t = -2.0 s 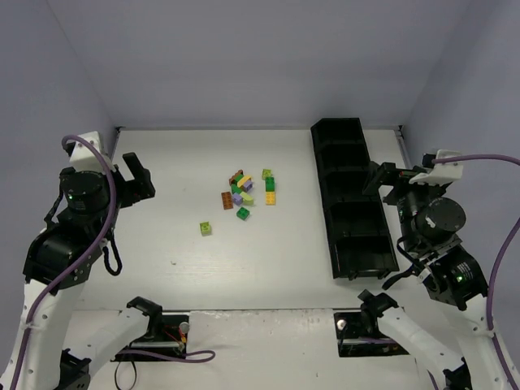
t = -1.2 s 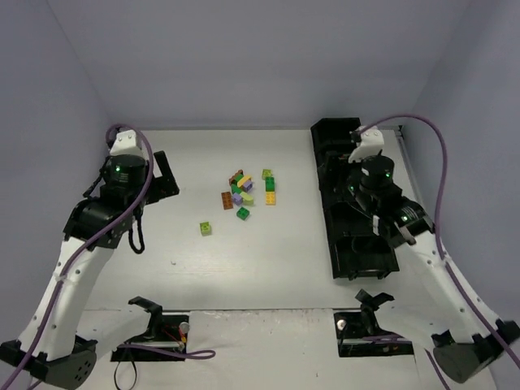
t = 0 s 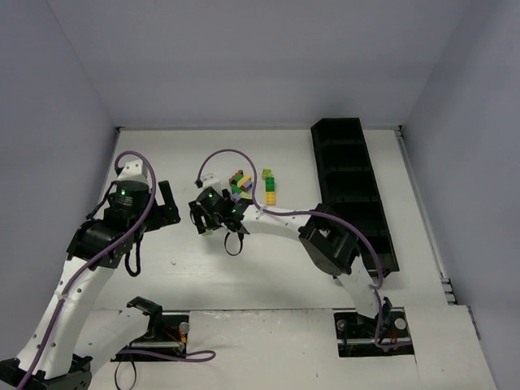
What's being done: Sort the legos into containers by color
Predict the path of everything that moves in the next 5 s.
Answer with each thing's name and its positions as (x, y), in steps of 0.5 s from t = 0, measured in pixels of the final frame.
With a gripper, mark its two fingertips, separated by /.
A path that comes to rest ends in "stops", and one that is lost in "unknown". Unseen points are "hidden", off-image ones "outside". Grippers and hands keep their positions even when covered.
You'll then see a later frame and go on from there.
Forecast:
lime square brick: (206, 228) hidden hidden hidden hidden (330, 169) hidden (330, 169) stops
robot's left gripper: (147, 215)/(176, 208) (146, 218)/(176, 211) (151, 215)/(180, 209) (164, 210)/(192, 205) (171, 209)/(198, 205) stops
robot's right gripper: (199, 224)/(217, 217) (196, 229)/(211, 223) (209, 222)/(216, 219) (294, 142)/(301, 142) (336, 153)/(342, 153) (328, 150)/(347, 150) (262, 173)/(279, 165) (237, 219)/(252, 208) (236, 217)/(244, 210) (259, 191)/(264, 188) (333, 176)/(340, 176)

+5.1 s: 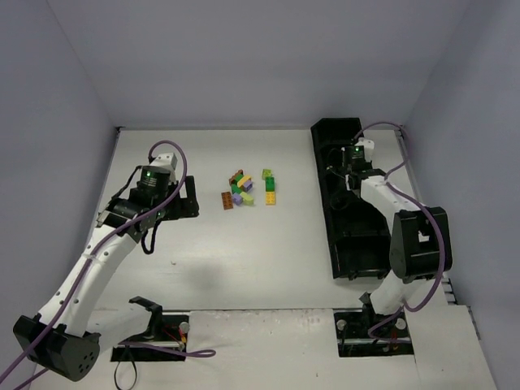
robot's left gripper: (170, 208)/(198, 206) (171, 208)/(198, 205) (169, 208)/(197, 205) (162, 210)/(190, 206) (159, 213)/(187, 208) (159, 213)/(187, 208) (159, 215)/(187, 211) (158, 215)/(187, 211) (163, 212)/(191, 206) (170, 209)/(197, 202) (173, 208)/(199, 202)
robot's right gripper: (345, 181)/(352, 183) (336, 184)/(351, 187) (255, 181)/(265, 179) (219, 212)/(230, 209) (216, 211)/(228, 209) (221, 206)/(234, 204) (223, 202)/(228, 201) (227, 187)/(233, 186) (318, 126)/(325, 128) (334, 132)/(339, 134) (335, 119)/(341, 120)

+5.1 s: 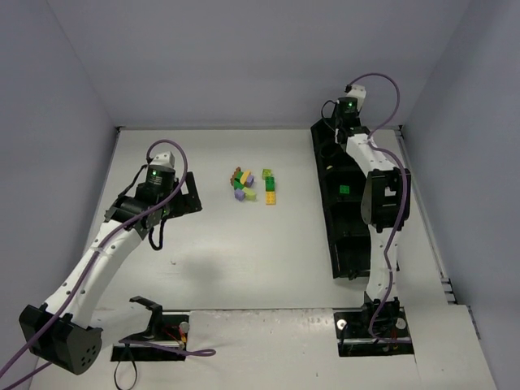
robot's left gripper: (173, 208)/(199, 202) (173, 208)/(200, 202) (174, 207)/(201, 201) (174, 207)/(200, 202) (171, 212)/(198, 206) (171, 213)/(198, 207) (172, 213)/(199, 207) (176, 210)/(203, 205) (183, 210)/(207, 206) (181, 193)/(207, 191) (181, 190)/(207, 188)
robot's right gripper: (335, 119)/(341, 120) (331, 128)/(341, 130) (322, 122)/(335, 124) (263, 143)/(276, 142) (255, 170)/(267, 170) (262, 173)/(268, 173) (277, 154)/(284, 154) (311, 150)/(318, 151) (319, 150)/(326, 151) (319, 149)/(326, 150) (322, 153)/(329, 154)

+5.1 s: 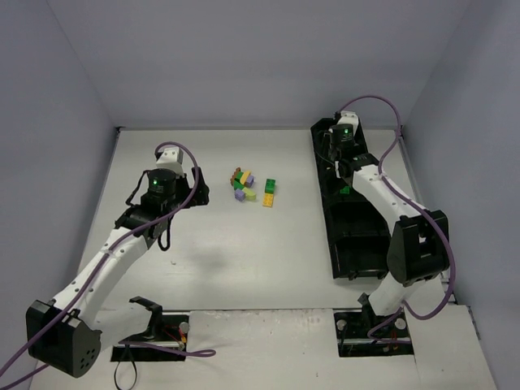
green sloped brick: (270, 186) (270, 186) (270, 186) (270, 186) (270, 186) (270, 186) (270, 186) (270, 186) (271, 187) (271, 186) (263, 173)
long yellow plate: (269, 194) (269, 194) (269, 194) (269, 194) (269, 194) (269, 194) (269, 194) (269, 194) (270, 195) (271, 195) (264, 184)
robot's left gripper: (182, 190)/(207, 188) (183, 191)/(208, 188) (183, 192)/(209, 189) (184, 192)/(209, 190) (184, 191)/(209, 188) (186, 189)/(211, 187) (199, 191)/(223, 186) (199, 196)/(224, 189) (193, 203)/(218, 197) (197, 206)/(221, 201) (216, 190)/(237, 190)
robot's right gripper: (324, 154)/(331, 155) (332, 152)/(339, 153) (335, 152)/(342, 153) (333, 154)/(340, 156) (331, 152)/(342, 154) (317, 145)/(328, 146) (279, 167)/(288, 165) (264, 181)/(276, 181) (265, 183)/(275, 184) (267, 184)/(273, 185) (256, 153)/(262, 152)

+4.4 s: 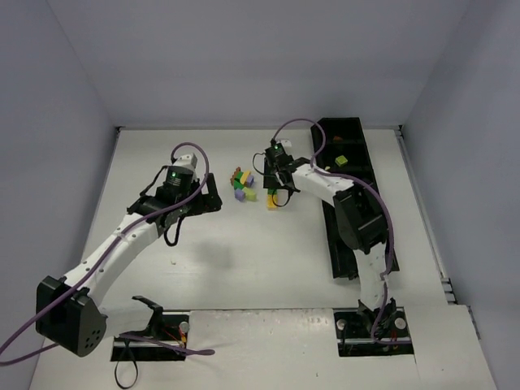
green sloped brick: (272, 188) (264, 175) (257, 164) (257, 161) (257, 160) (287, 160) (327, 171) (346, 192) stops
long yellow plate: (272, 197) (265, 186) (259, 176) (257, 173) (254, 172) (242, 172) (238, 175) (241, 180) (252, 185) (301, 192) (347, 204)
robot's left gripper: (197, 206)/(221, 201) (216, 190)/(237, 190) (241, 183)/(257, 183) (248, 178)/(262, 177) (259, 175)/(260, 175) (240, 176)/(241, 176) (240, 184)/(241, 183) (244, 189)/(245, 189) (255, 195)/(256, 195) (300, 195)/(301, 195) (346, 211)/(346, 212)
robot's right gripper: (267, 184)/(273, 185) (256, 153)/(262, 152) (253, 161)/(259, 161) (253, 158)/(258, 159) (253, 159)/(258, 159) (271, 155)/(277, 155) (343, 166)/(349, 170) (341, 180)/(354, 189) (318, 160)/(335, 166) (350, 153)/(368, 162) (381, 161)/(400, 177)

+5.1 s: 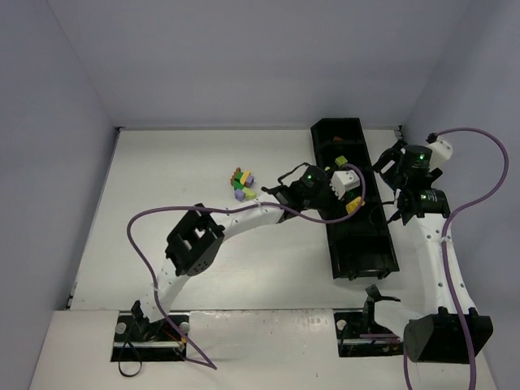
long yellow plate: (350, 208) (355, 223) (355, 223) (355, 223) hidden hidden (355, 223) stops
multicolored lego cluster: (243, 184) (243, 184) (243, 184) (243, 184) (243, 184) (245, 183) (242, 175) (242, 171) stops
robot's left gripper: (348, 213)/(349, 214) (330, 200)/(344, 213) (228, 176)/(248, 175) (195, 201)/(215, 195) (193, 206)/(212, 200) (195, 207)/(214, 201) (208, 199)/(225, 191) (222, 182)/(235, 175) (227, 178)/(238, 170) (238, 174)/(245, 168) (239, 174)/(247, 168)
robot's right gripper: (381, 162)/(400, 178) (378, 166)/(397, 180) (300, 169)/(317, 168) (252, 194)/(262, 188) (245, 201)/(254, 194) (246, 198)/(248, 196) (243, 195)/(245, 194) (240, 188)/(242, 187) stops

